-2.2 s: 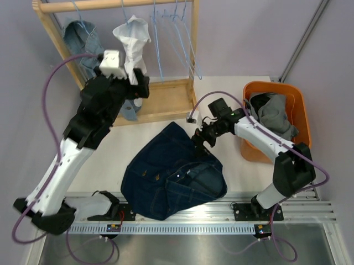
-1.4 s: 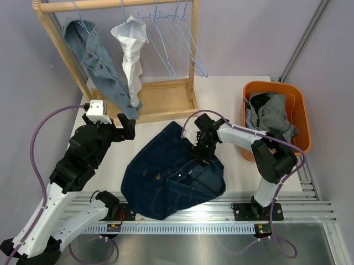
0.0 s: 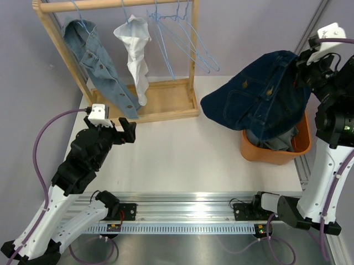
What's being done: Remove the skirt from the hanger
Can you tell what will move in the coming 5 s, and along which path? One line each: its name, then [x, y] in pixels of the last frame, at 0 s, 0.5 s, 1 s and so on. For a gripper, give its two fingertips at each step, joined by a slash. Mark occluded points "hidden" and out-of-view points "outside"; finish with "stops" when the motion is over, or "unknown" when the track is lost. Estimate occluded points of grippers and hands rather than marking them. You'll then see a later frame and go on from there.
dark denim skirt: [261, 95] [312, 77] [290, 93] [275, 114] [272, 120] [272, 122] [274, 123] stops
robot's left gripper: [113, 121]/[135, 122] [112, 122]/[134, 124] [111, 123]/[134, 125] [112, 122]/[134, 124] [109, 105]/[132, 107] [108, 69]/[132, 67] [112, 43]/[133, 37] [115, 32]/[129, 26] [121, 30]/[131, 26] [128, 29]/[130, 28] [123, 22]/[123, 22]
robot's right gripper: [290, 59]/[290, 59] [346, 39]/[346, 39] [324, 56]/[324, 56] [269, 94]/[269, 94] [258, 120]/[258, 120] [255, 121]/[259, 121] [268, 113]/[284, 111] [261, 110]/[275, 105] [253, 113]/[266, 106] [251, 114]/[264, 106] [248, 117]/[260, 106]

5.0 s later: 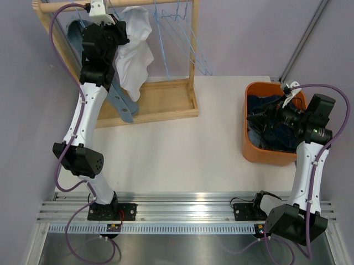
white skirt: [134, 51] [128, 79] [129, 115] [148, 146] [161, 159] [163, 158] [167, 157] [178, 156] [180, 159] [179, 161] [178, 162]
blue wire hanger: [126, 32] [123, 60] [126, 98] [152, 129] [169, 143] [170, 143] [172, 142] [178, 138] [184, 132] [187, 124] [187, 125]
robot's left gripper: [123, 22]/[123, 22] [117, 44]/[117, 44] [124, 93]/[124, 93] [162, 133]/[162, 133] [174, 139]/[175, 139] [174, 141]/[174, 141] [171, 143]/[171, 143] [169, 142]/[169, 142] [174, 136]/[174, 136] [178, 126]/[178, 126] [183, 132]/[183, 132]
robot's right gripper: [248, 117]/[260, 106] [237, 121]/[246, 110] [206, 142]/[209, 127] [197, 138]/[203, 122] [193, 143]/[202, 128] [200, 139]/[203, 135] [210, 132]/[210, 132] [211, 136]/[211, 136] [215, 134]/[219, 129] [227, 118]/[236, 111] [224, 132]/[225, 113]

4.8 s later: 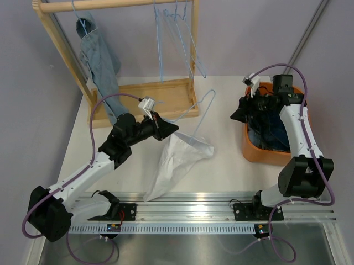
white skirt: [178, 161] [177, 163] [175, 164] [174, 165] [172, 166] stops
blue wire hanger: [185, 123] [189, 128] [193, 133] [205, 129] [217, 120] [215, 123] [208, 131] [200, 137] [184, 137] [160, 132] [137, 106]
robot's left gripper: [178, 126]/[178, 127] [190, 133]/[190, 133] [193, 136]/[193, 136] [190, 133]/[192, 136] [181, 140]/[185, 144] [180, 136]/[185, 143] [190, 140]/[192, 143] [189, 145]/[189, 145] [178, 152]/[178, 152] [154, 141]/[154, 141] [137, 115]/[137, 115]
robot's right gripper: [231, 117]/[239, 107] [212, 140]/[209, 119] [204, 126]/[204, 120] [214, 122]/[214, 122] [233, 113]/[233, 113] [229, 117]/[229, 117] [222, 123]/[222, 123] [219, 129]/[219, 127] [217, 133]/[219, 118] [218, 131]/[221, 115] [218, 134]/[222, 118]

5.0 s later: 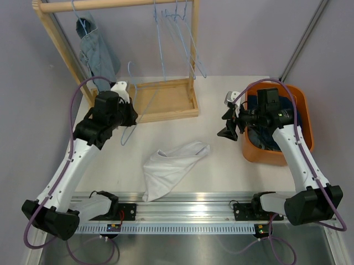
white skirt: [170, 168] [170, 168] [170, 168] [170, 168] [170, 168] [170, 168] [171, 167] [184, 155] [219, 127] [262, 103] [289, 89]
blue wire hanger: [136, 105] [131, 64] [130, 41] [132, 40] [135, 41] stops
robot's left gripper: [137, 115]/[137, 115] [132, 77]/[132, 77] [133, 50]/[133, 50] [136, 54]/[136, 54] [125, 57]/[146, 56] [101, 84]/[125, 83] [104, 118]/[126, 117] [105, 122]/[127, 121] stops
robot's right gripper: [218, 134]/[222, 118] [214, 148]/[217, 133] [206, 165]/[205, 148] [190, 153]/[194, 135] [184, 167]/[181, 149] [172, 165]/[172, 147] [176, 160]/[176, 160] [200, 139]/[200, 139] [227, 107]/[227, 107] [274, 74]/[274, 74] [317, 60]/[317, 60]

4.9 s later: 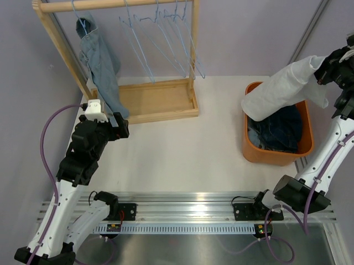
white skirt: [287, 88] [293, 94] [283, 105] [273, 116] stops
robot's left gripper: [105, 122]/[127, 121] [106, 121]/[127, 120] [103, 110]/[126, 108] [90, 66]/[113, 61] [65, 46]/[79, 33] [68, 27]/[77, 16] [72, 29]/[83, 19] [76, 27]/[86, 19] [81, 21]/[81, 21] [80, 22]/[80, 22] [77, 16]/[77, 16]
robot's right gripper: [310, 59]/[310, 59] [318, 73]/[318, 73] [262, 113]/[262, 113] [258, 119]/[267, 117] [266, 114]/[281, 110] [260, 116]/[274, 112] [258, 118]/[272, 113] stops

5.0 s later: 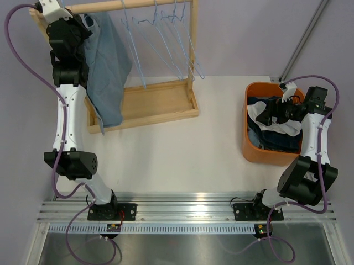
light denim skirt: [105, 71] [106, 75] [108, 83] [110, 83] [113, 86] [114, 107] [118, 132] [136, 147] [152, 160] [158, 161] [161, 158]
blue wire hanger: [132, 46] [131, 48] [129, 53] [127, 56] [127, 57] [126, 56] [126, 56] [127, 56] [131, 54] stops
blue wire hanger: [91, 40] [92, 45] [94, 52] [97, 53] [99, 58] [102, 84] [110, 117] [137, 137] [162, 151] [175, 152] [177, 147]
wooden clothes rack: [124, 67] [124, 68] [122, 72] stops
robot's left gripper: [77, 16]/[77, 16] [82, 22]/[82, 22] [83, 36]/[83, 36] [87, 29]/[87, 29] [91, 38]/[91, 38] [97, 71]/[97, 71] [103, 104]/[103, 104] [136, 126]/[136, 126] [174, 151]/[174, 151] [183, 145]/[183, 145] [184, 141]/[184, 141]
robot's right gripper: [256, 119]/[270, 114] [255, 121]/[268, 116] [249, 127]/[259, 118] [246, 129]/[256, 120] [245, 130]/[255, 120] [232, 137]/[238, 123] [203, 147]/[207, 132] [193, 135]/[202, 126] [191, 132]/[202, 129] [191, 142]/[201, 138] [191, 139]/[202, 136]

